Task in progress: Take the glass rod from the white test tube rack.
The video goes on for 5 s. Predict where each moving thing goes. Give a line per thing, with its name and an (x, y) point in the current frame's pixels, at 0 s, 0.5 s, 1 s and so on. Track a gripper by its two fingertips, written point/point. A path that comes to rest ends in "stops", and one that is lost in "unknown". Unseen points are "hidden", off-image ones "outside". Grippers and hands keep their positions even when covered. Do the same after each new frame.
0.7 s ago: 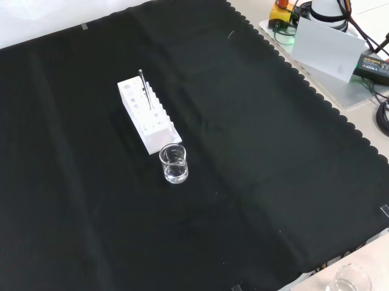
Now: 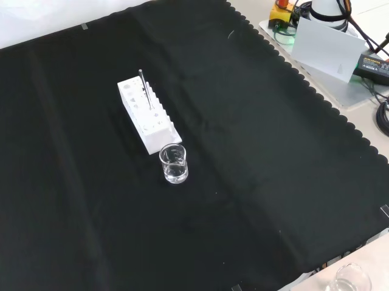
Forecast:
white and black robot gripper: outside outside outside outside outside outside outside outside (111, 56)/(148, 58) (114, 70)/(150, 70) (117, 76)/(149, 74)

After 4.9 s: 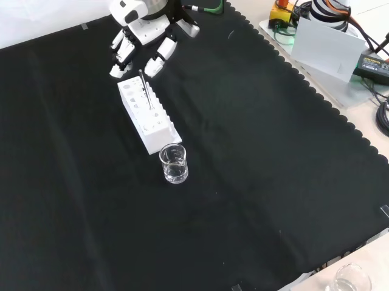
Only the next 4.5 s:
clear glass rod: (150, 102) (150, 102) (150, 102) (150, 102) (150, 102) (151, 103) (151, 98) (151, 92) (154, 78) (159, 61)
white and black robot gripper: (115, 75)/(150, 74) (121, 77)/(149, 75) (126, 79)/(148, 76) (131, 81)/(146, 76) (136, 81)/(148, 78) (140, 82)/(150, 81) (141, 76)/(152, 75) (142, 67)/(153, 67) (146, 52)/(159, 52) (153, 32)/(166, 32)

